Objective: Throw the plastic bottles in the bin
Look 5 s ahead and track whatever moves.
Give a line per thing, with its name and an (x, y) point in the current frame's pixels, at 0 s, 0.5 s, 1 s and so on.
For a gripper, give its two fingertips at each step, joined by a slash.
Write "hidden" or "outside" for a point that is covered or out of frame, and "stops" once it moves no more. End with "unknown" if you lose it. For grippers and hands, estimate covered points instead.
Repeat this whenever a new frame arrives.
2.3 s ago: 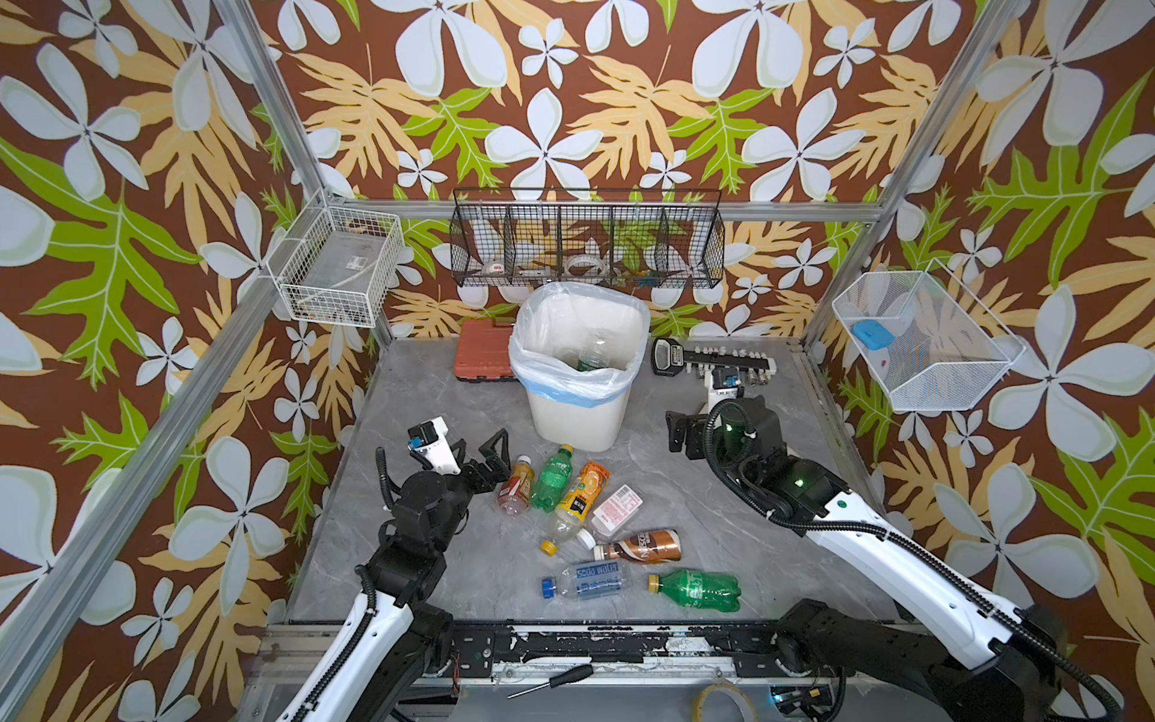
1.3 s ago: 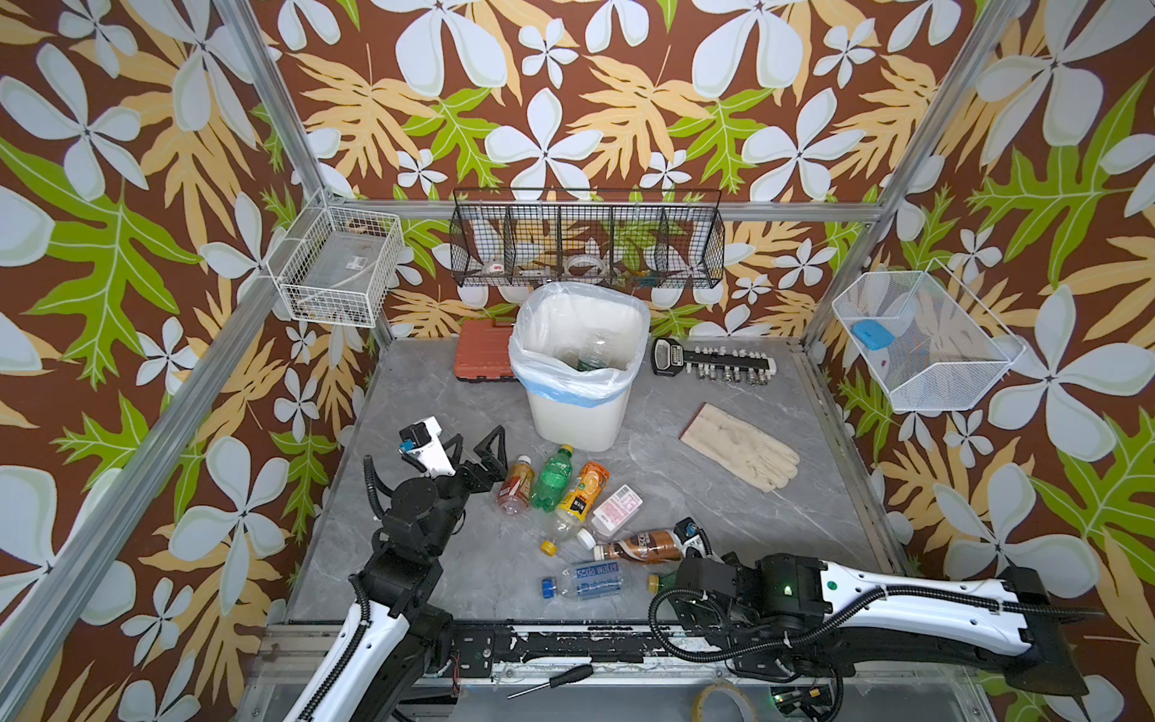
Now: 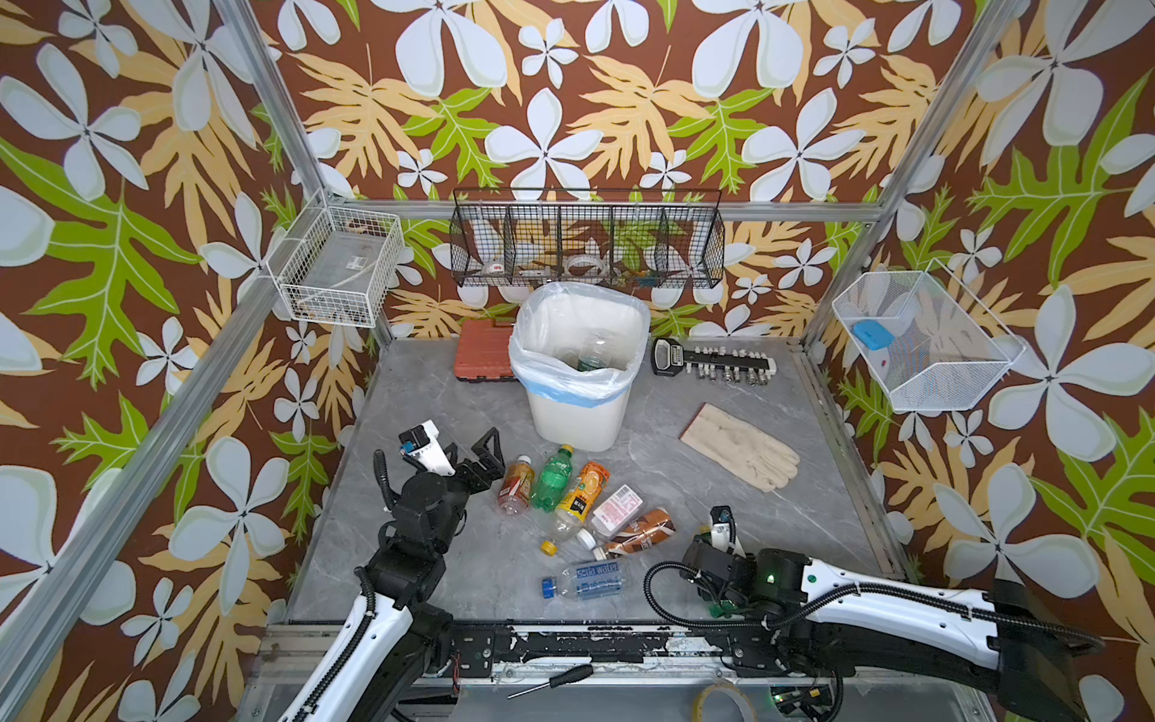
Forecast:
green soda bottle: (713, 585) (716, 514) (664, 395) (623, 309) (617, 316) hidden hidden hidden hidden hidden hidden
amber tea bottle with red label: (516, 486) (516, 486) (516, 486) (516, 486) (516, 486) (516, 486) (516, 486) (516, 485) (516, 484) (510, 475) (498, 442)
robot's left gripper: (456, 445)/(495, 431) (454, 451)/(493, 434) (455, 460)/(494, 442) (455, 461)/(495, 443) (456, 460)/(497, 442) (464, 460)/(505, 444) (487, 468)/(524, 456) (494, 490)/(530, 479) (498, 496)/(530, 486) (503, 492)/(527, 484) (494, 456)/(516, 449)
robot's right gripper: (696, 570)/(725, 570) (699, 510)/(725, 515) (646, 358)/(672, 361) (608, 298)/(630, 302) (604, 303)/(631, 309) (642, 317)/(685, 327) (694, 384)/(736, 396) stops

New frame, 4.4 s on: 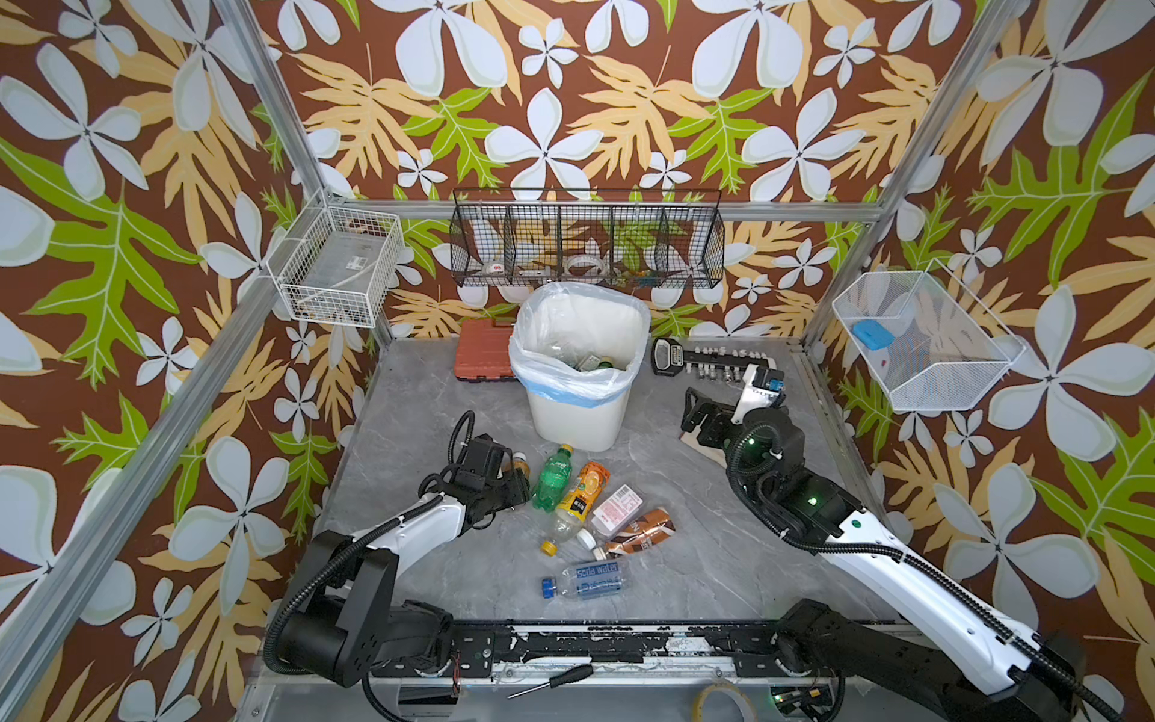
amber tea bottle with red label: (512, 482) (500, 449) (490, 421) (518, 352) (577, 325) (567, 335) stops
robot's left gripper: (502, 493)/(528, 484) (497, 468)/(520, 460) (483, 435)/(506, 431) (510, 364)/(534, 365) (567, 328)/(592, 330) (560, 328)/(604, 332) (515, 382)/(561, 389) (492, 428)/(537, 427) (482, 431)/(527, 426) stops
robot's right gripper: (689, 390)/(732, 402) (691, 390)/(734, 403) (690, 389)/(733, 401) (693, 389)/(736, 401) (706, 391)/(749, 405) (706, 392)/(750, 406) (691, 401)/(734, 414) (662, 432)/(701, 440) (597, 540)/(626, 510) (576, 583)/(594, 546) (578, 601)/(590, 565)

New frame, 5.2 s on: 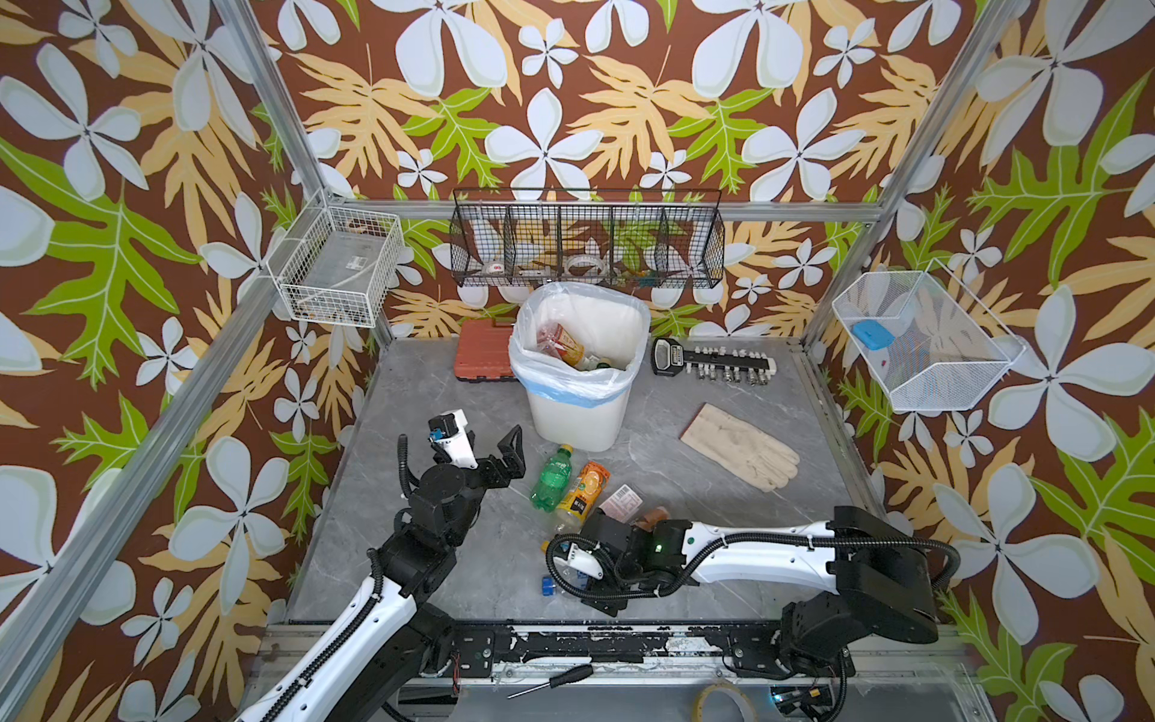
clear bottle with blue cap: (585, 579) (581, 568) (574, 532) (564, 405) (576, 318) (569, 338) (579, 356) stops
robot's left gripper: (474, 434)/(519, 428) (471, 434)/(516, 428) (456, 439)/(502, 426) (442, 448)/(485, 430) (448, 449)/(490, 432) (453, 447)/(496, 432) (471, 447)/(513, 436) (520, 452)/(555, 449) (561, 486)/(595, 493) (566, 489)/(599, 497) (569, 492)/(601, 500)
robot's right gripper: (579, 601)/(591, 565) (580, 595)/(589, 567) (565, 567)/(573, 545) (544, 442)/(561, 423) (565, 321)/(582, 307) (556, 347)/(584, 321) (633, 382)/(680, 363) (676, 393)/(724, 391) stops

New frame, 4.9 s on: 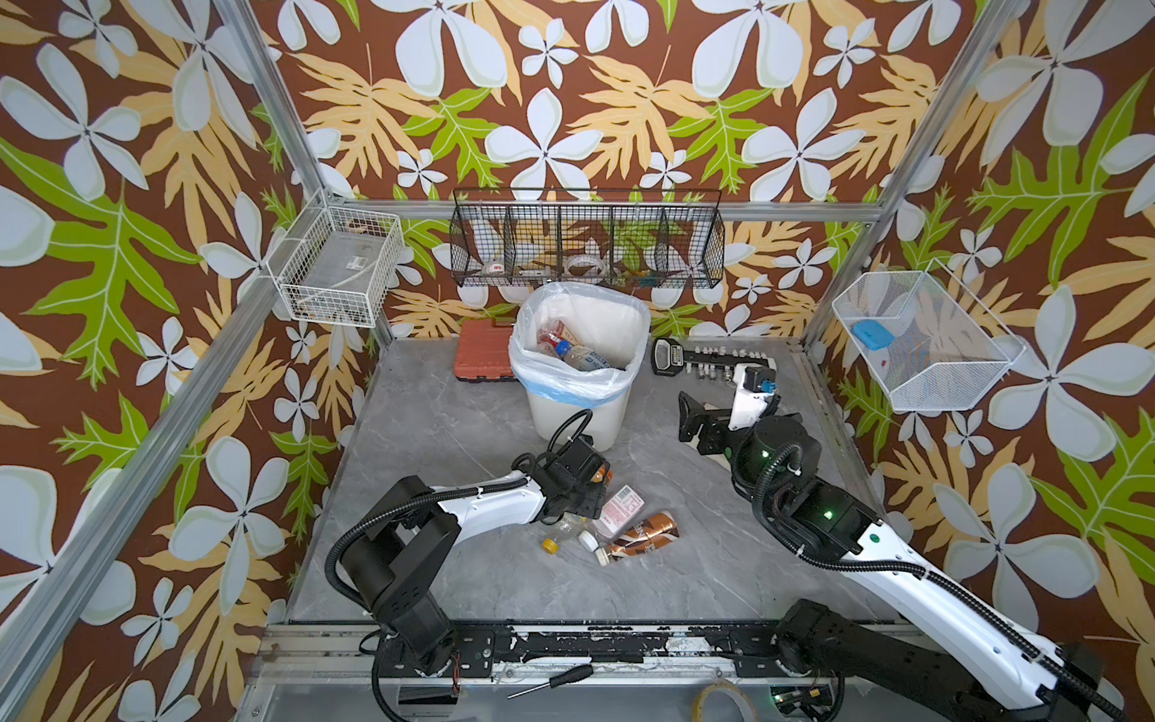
orange-label bottle with yellow cap: (576, 504) (577, 498) (572, 486) (561, 457) (570, 332) (583, 289) (583, 301) (580, 321) (577, 338) stops
robot's left gripper: (568, 491)/(601, 500) (575, 486)/(597, 492) (566, 475)/(588, 482) (556, 441)/(581, 449) (562, 320)/(589, 321) (574, 279)/(593, 271) (560, 295)/(593, 278) (516, 305)/(554, 295) (494, 426)/(534, 424) stops
robot's right gripper: (680, 394)/(729, 394) (683, 393)/(733, 394) (688, 394)/(737, 395) (686, 392)/(735, 394) (689, 392)/(738, 394) (695, 396)/(744, 398) (695, 395)/(745, 398) (692, 396)/(741, 399) (668, 415)/(712, 418) (642, 481)/(679, 493) (642, 520)/(674, 544)

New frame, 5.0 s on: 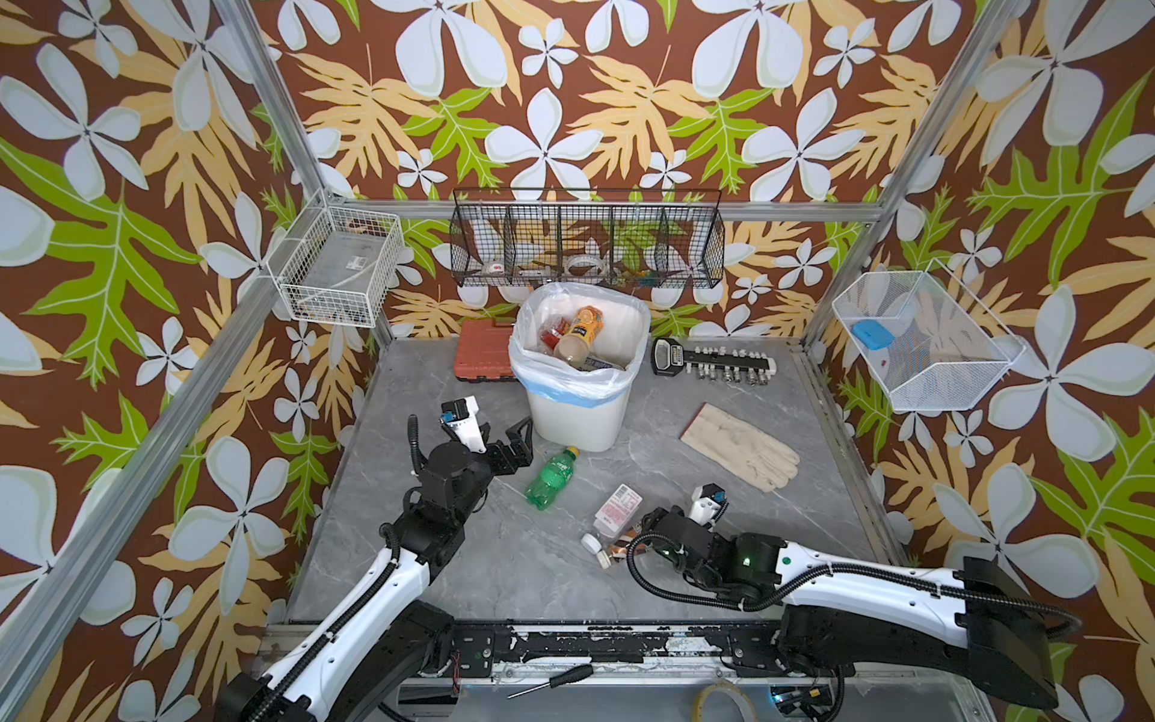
brown coffee bottle: (641, 536) (642, 538) (646, 545) (652, 520) (668, 384) (632, 294) (621, 343) (614, 359) stops
robot's left gripper: (489, 426)/(530, 420) (487, 429)/(528, 422) (486, 430)/(527, 423) (485, 432)/(527, 424) (484, 441)/(525, 431) (482, 445)/(524, 435) (480, 448)/(522, 437) (490, 446)/(531, 436) (517, 462)/(552, 457) (529, 478)/(565, 478) (539, 485)/(564, 486)
robot's right gripper: (642, 520)/(674, 544) (631, 517)/(663, 543) (635, 521)/(657, 541) (646, 502)/(662, 514) (661, 364)/(682, 371) (622, 275)/(643, 279) (601, 286)/(643, 291) (665, 350)/(710, 359) (690, 379)/(733, 393) (693, 380)/(736, 394) (699, 382)/(742, 396)

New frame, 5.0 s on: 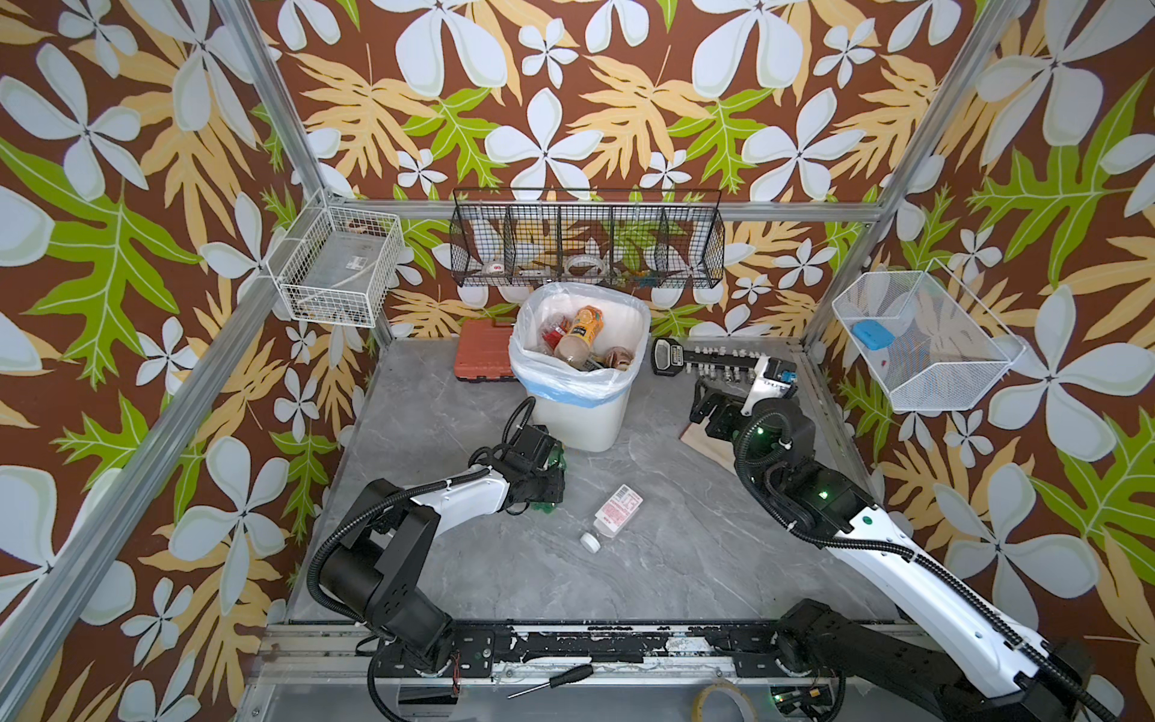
green soda bottle: (549, 478) (528, 462) (513, 424) (528, 338) (557, 298) (545, 326) stops
robot's left gripper: (539, 485)/(564, 486) (520, 481)/(545, 479) (504, 447)/(528, 443) (522, 339)/(553, 341) (547, 302)/(576, 306) (519, 305)/(571, 308) (478, 403)/(527, 402) (470, 411)/(518, 406) (470, 420)/(517, 414) stops
robot's right gripper: (699, 382)/(742, 396) (701, 383)/(744, 398) (705, 383)/(748, 399) (709, 383)/(752, 399) (720, 385)/(763, 402) (718, 386)/(762, 403) (704, 392)/(745, 409) (685, 405)/(721, 423) (615, 478)/(652, 497) (599, 492)/(636, 514) (594, 501)/(623, 514)

